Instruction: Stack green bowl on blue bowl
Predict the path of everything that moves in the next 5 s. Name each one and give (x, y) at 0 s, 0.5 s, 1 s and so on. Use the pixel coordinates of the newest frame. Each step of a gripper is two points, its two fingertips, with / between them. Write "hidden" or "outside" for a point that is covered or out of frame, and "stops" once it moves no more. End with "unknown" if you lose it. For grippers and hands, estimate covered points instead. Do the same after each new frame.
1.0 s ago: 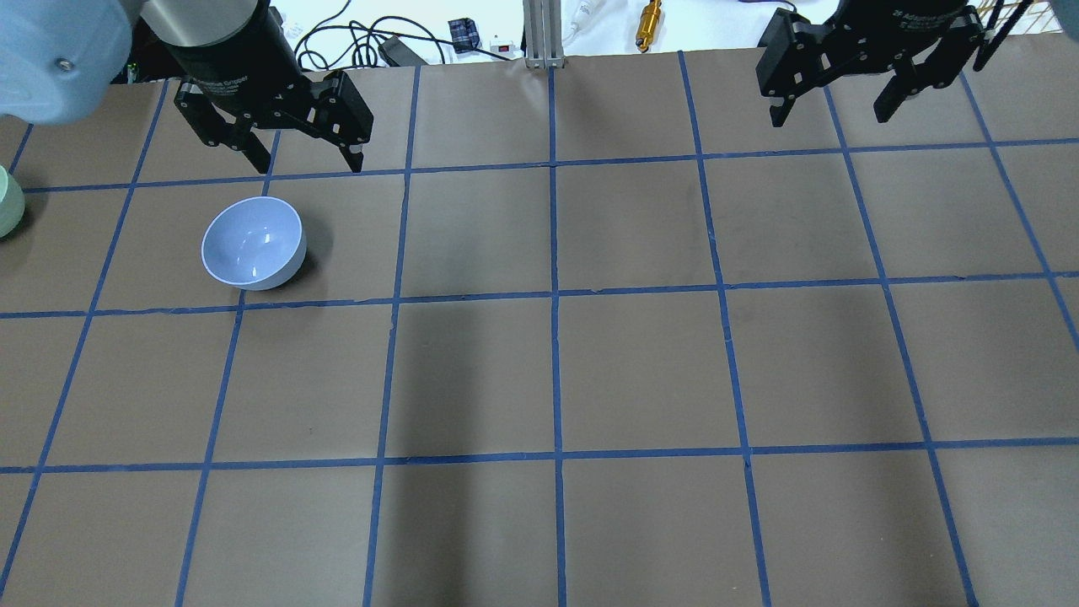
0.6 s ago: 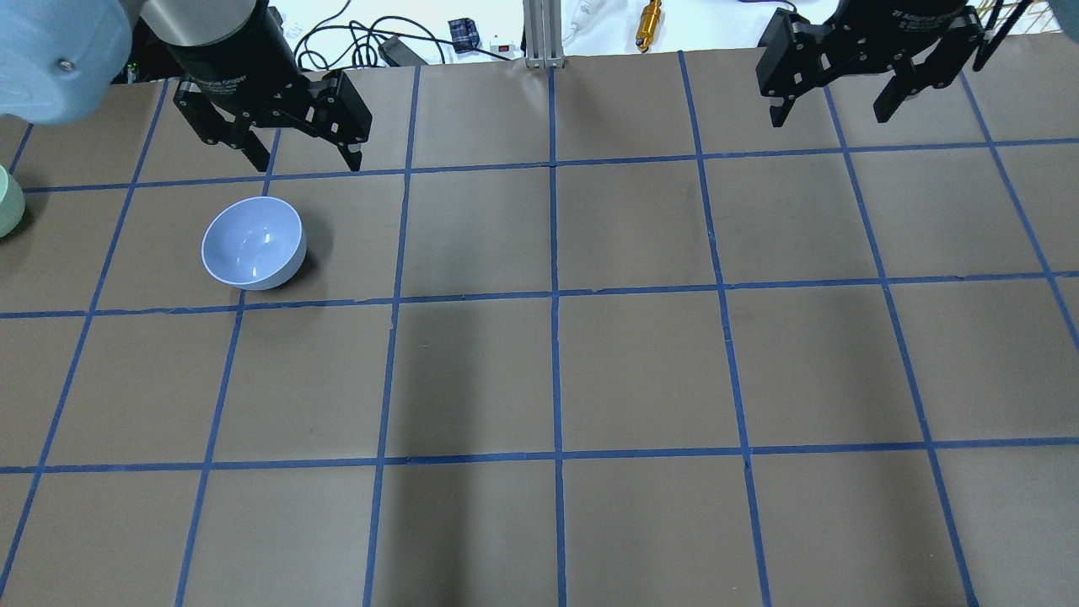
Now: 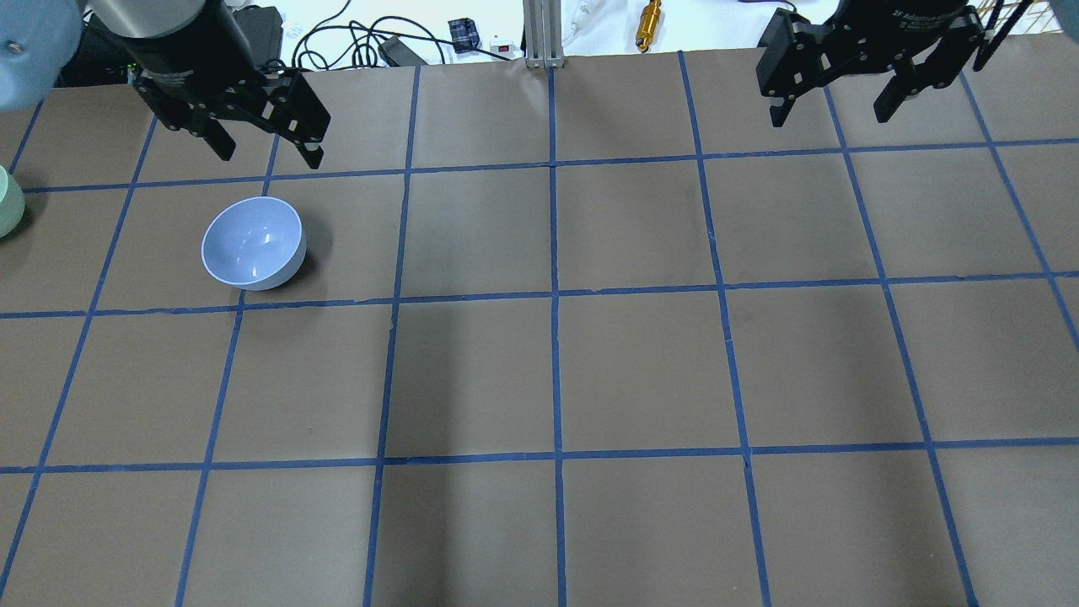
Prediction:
robot's left gripper: (222, 152)/(301, 161) (65, 158)/(124, 183) outside outside outside outside outside outside outside outside outside

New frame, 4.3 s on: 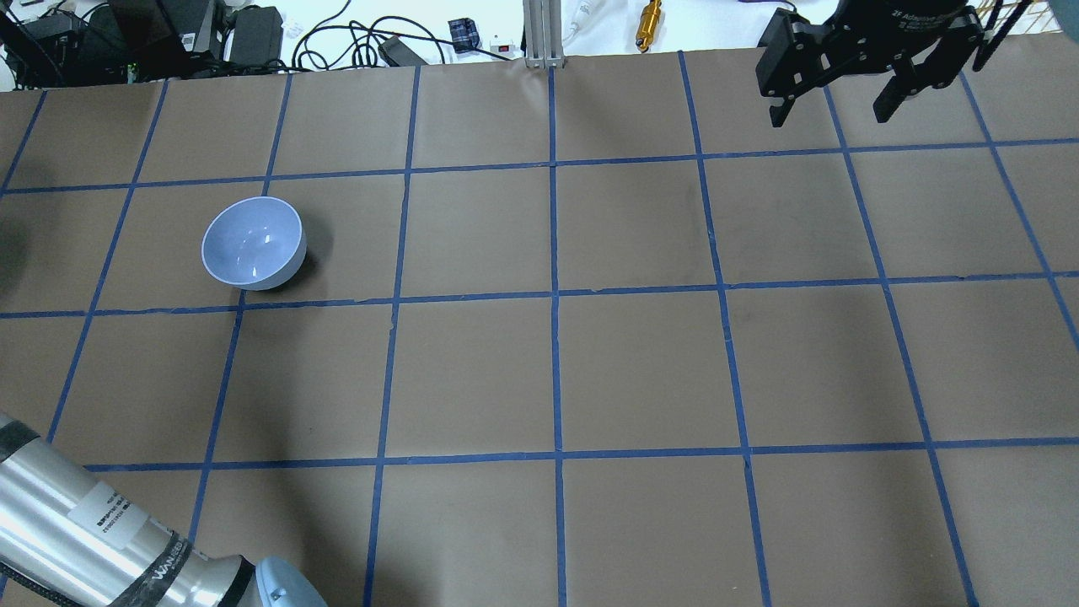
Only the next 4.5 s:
green bowl: hidden hidden hidden (194, 165) (228, 204) (251, 234) stops
robot's left gripper: outside outside (55, 197)/(54, 201) (187, 220)/(186, 224) (235, 263)/(235, 267) (224, 234)/(224, 263) (177, 188)/(186, 249) (146, 191)/(187, 242) (212, 209)/(288, 227) (261, 226)/(346, 220)

